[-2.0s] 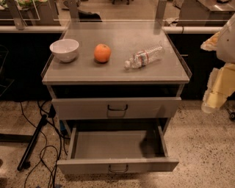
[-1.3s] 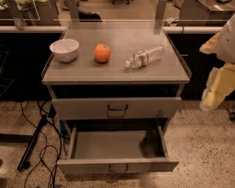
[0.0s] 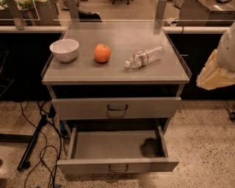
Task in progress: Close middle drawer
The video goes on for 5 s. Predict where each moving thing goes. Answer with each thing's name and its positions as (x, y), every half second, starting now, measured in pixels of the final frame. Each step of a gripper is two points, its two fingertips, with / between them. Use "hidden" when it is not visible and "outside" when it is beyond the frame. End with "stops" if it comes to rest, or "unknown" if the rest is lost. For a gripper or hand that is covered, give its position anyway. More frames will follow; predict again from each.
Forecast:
robot gripper: (198, 80)/(199, 85) (192, 102)/(193, 108) (185, 118)/(186, 124) (180, 129)/(181, 133) (179, 133)/(180, 137) (171, 145)/(172, 149) (165, 153)/(166, 157) (160, 161)/(162, 165) (155, 169)/(158, 173) (150, 171)/(153, 175) (147, 171)/(149, 175)

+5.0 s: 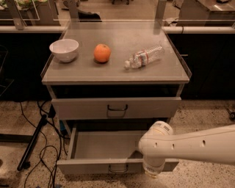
gray drawer with black handle: (117, 148) (117, 148) (117, 148) (117, 147) (117, 145) (117, 144) (117, 140) (117, 140) (117, 140) (117, 138) (117, 136)
robot gripper: (147, 171)/(149, 175) (145, 169)/(148, 172) (144, 168)/(147, 171) (144, 166)/(146, 170) (142, 164)/(144, 167) (140, 162)/(142, 165) (135, 152)/(138, 155) (136, 155)/(139, 158) (140, 164)/(142, 167) stops

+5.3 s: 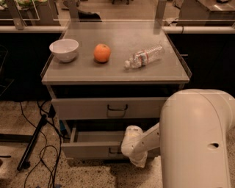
gray drawer with black handle: (117, 135) (117, 135) (117, 134) (117, 133) (117, 131) (117, 130) (117, 129) (117, 127) (117, 125) stops
robot gripper: (138, 162)/(141, 165) (139, 159)/(142, 163) (141, 156)/(145, 159) (144, 149)/(147, 152) (145, 147)/(148, 150) (146, 147)/(149, 150) (145, 144)/(148, 147) (146, 141)/(149, 144) (146, 138)/(149, 142) (147, 139)/(150, 142) (148, 139)/(151, 142)

